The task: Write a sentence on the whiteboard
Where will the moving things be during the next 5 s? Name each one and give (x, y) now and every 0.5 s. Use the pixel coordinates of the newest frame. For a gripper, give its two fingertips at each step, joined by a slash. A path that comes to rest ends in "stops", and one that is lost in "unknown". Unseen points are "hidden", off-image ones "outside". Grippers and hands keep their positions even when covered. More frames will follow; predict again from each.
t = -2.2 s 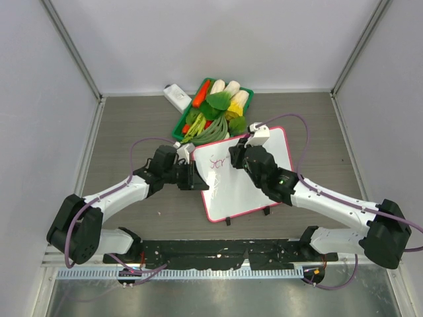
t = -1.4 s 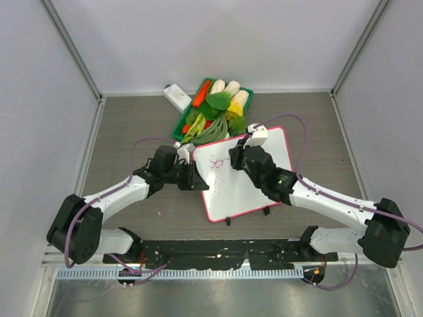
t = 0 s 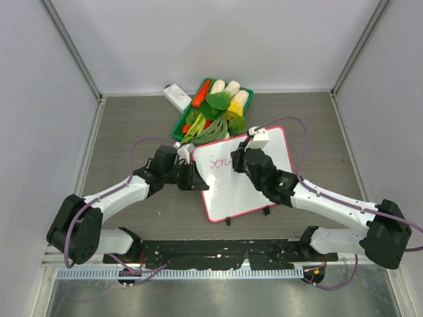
magenta marker pen: (239, 149) (238, 147) (239, 145) (240, 145) (241, 148) (241, 149) (242, 147) (243, 146) (243, 146) (245, 145) (248, 142)

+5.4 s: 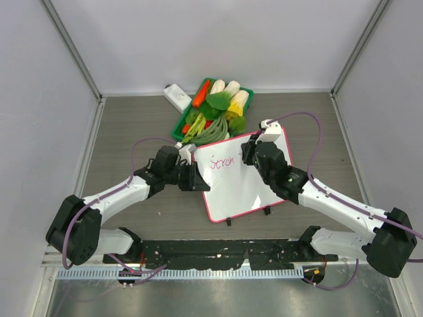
magenta marker pen: (251, 141) (247, 142) (247, 145) (247, 146) (248, 144) (248, 144) (249, 149) (251, 151) (255, 146) (260, 141) (263, 139)
robot's right gripper: (243, 145)/(246, 145) (240, 147)/(243, 147) (238, 151)/(241, 150) (240, 152)/(243, 152) (241, 149)/(244, 149) (241, 148)/(244, 148) (242, 154)/(245, 154) (242, 159)/(245, 159) (238, 158)/(241, 158) (246, 148)/(249, 148) (257, 142)/(260, 142)

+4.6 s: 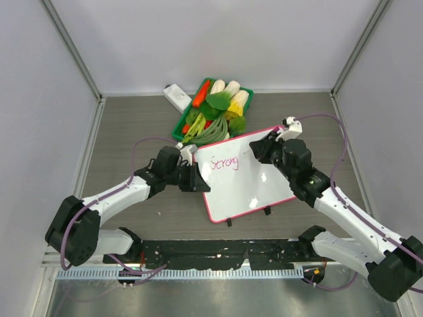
magenta marker pen: (261, 139) (264, 139) (268, 139) (270, 139) (270, 139) (269, 141) (262, 139) stops
robot's left gripper: (206, 190)/(209, 190) (199, 186)/(205, 186) (184, 177)/(202, 180) (186, 160)/(198, 156) (198, 158)/(202, 157) (202, 157)/(202, 157) (200, 159)/(201, 159) stops
robot's right gripper: (251, 144)/(254, 144) (259, 142)/(262, 143) (260, 142)/(263, 142) (260, 142)/(263, 142) (260, 142)/(263, 142) (260, 144)/(263, 144) (253, 143)/(256, 142) (248, 142)/(251, 142) (249, 145)/(251, 145) (253, 143)/(255, 143) (251, 140)/(254, 140)

